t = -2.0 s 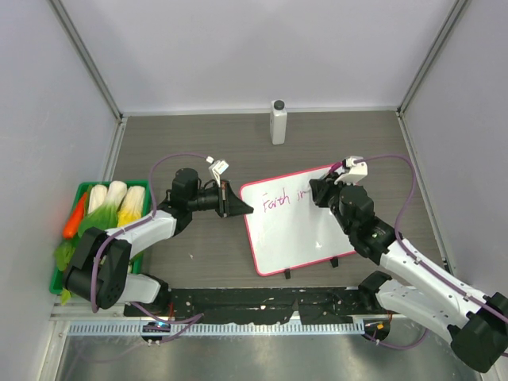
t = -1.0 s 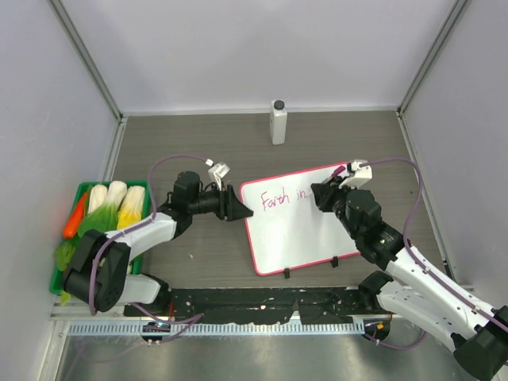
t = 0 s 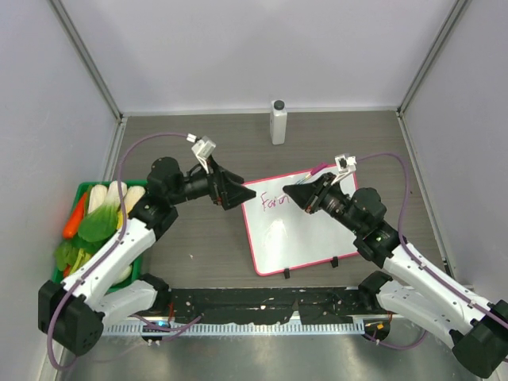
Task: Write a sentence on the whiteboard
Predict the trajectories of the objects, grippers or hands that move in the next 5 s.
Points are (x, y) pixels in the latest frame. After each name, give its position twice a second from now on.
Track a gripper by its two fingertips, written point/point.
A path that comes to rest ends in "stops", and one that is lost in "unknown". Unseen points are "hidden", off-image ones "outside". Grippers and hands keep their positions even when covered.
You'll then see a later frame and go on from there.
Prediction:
pink-framed whiteboard: (303, 218) (303, 218) (303, 218) (303, 218) (303, 218) (299, 216) (289, 217) stops
magenta marker: (305, 176) (303, 176) (318, 179) (328, 180) (331, 178) (333, 179) (332, 178) (328, 177) (314, 179) stops
robot's left gripper: (244, 180)/(256, 193) (277, 191)/(281, 201) (255, 183)/(268, 193) (232, 214)/(245, 213) (253, 211)/(257, 210) (249, 205)/(250, 205) (240, 208)/(241, 208) (236, 210)/(238, 210) stops
robot's right gripper: (285, 187)/(287, 187) (281, 187)/(283, 187) (297, 187)/(299, 187) (310, 187)/(313, 187) (315, 182)/(317, 182) (317, 183)/(320, 183) (319, 182)/(322, 182) (316, 181)/(318, 181) (303, 182)/(306, 181) stops

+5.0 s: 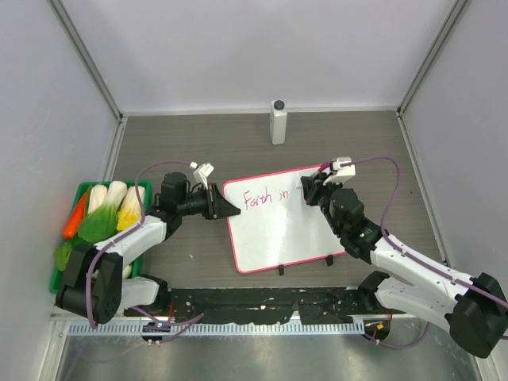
magenta marker: (314, 176) (316, 182) (317, 180) (318, 178) (318, 177) (318, 180) (318, 186) (318, 184) (322, 176) stops
robot's right gripper: (304, 178)/(307, 178) (306, 184)/(310, 184) (308, 183)/(312, 183) (309, 179)/(312, 179) (308, 178)/(312, 178) (308, 183)/(312, 183) (308, 192)/(311, 191) (306, 186)/(310, 186) (313, 177)/(316, 178) (313, 176)/(316, 176) (313, 182)/(317, 182)

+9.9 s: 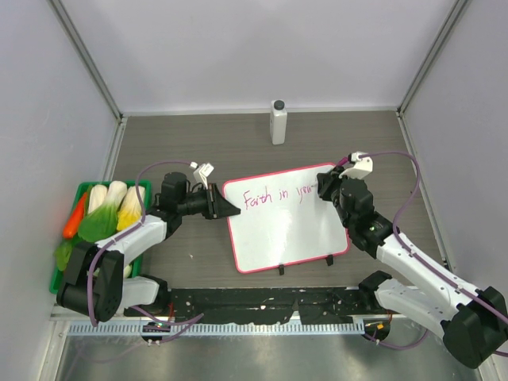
robot's right gripper: (321, 175)/(324, 176) (322, 174)/(325, 175) (322, 179)/(326, 180) (322, 181)/(325, 182) (323, 176)/(327, 177) (325, 175)/(329, 176) (325, 175)/(329, 176) (329, 174)/(333, 175) (324, 176)/(328, 176) (318, 177)/(321, 177) (307, 186)/(310, 185)

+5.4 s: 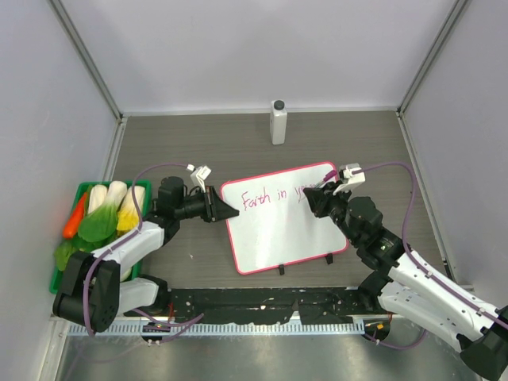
magenta marker: (318, 184) (317, 185) (318, 185) (318, 185) (312, 188) (298, 191) (285, 192) (274, 197) (270, 199) stops
robot's right gripper: (306, 189)/(309, 189) (304, 190)/(308, 190) (305, 190)/(309, 190) (308, 189)/(311, 189) (302, 193)/(305, 192) (285, 198)/(288, 197) (274, 196)/(278, 195) (262, 202)/(266, 200) (260, 205)/(263, 203) stops

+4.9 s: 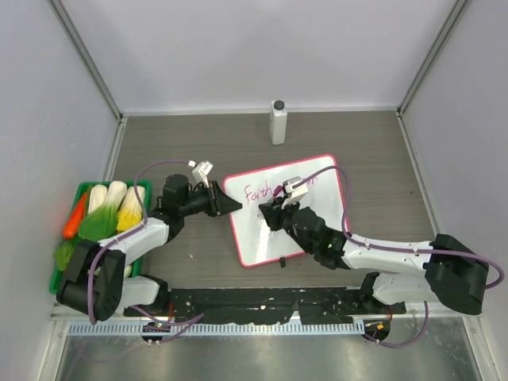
magenta marker: (270, 201) (270, 208) (268, 205) (268, 199) (268, 198) (271, 197) (272, 198) (272, 200) (273, 200) (275, 195) (279, 192)
robot's right gripper: (261, 205)/(264, 204) (262, 212)/(265, 211) (259, 211)/(262, 210) (260, 201)/(263, 199) (260, 201)/(263, 200) (264, 198)/(267, 197) (265, 202)/(269, 201) (265, 204)/(268, 203) (268, 204)/(271, 203) (265, 200)/(269, 199) (272, 196)/(275, 195)

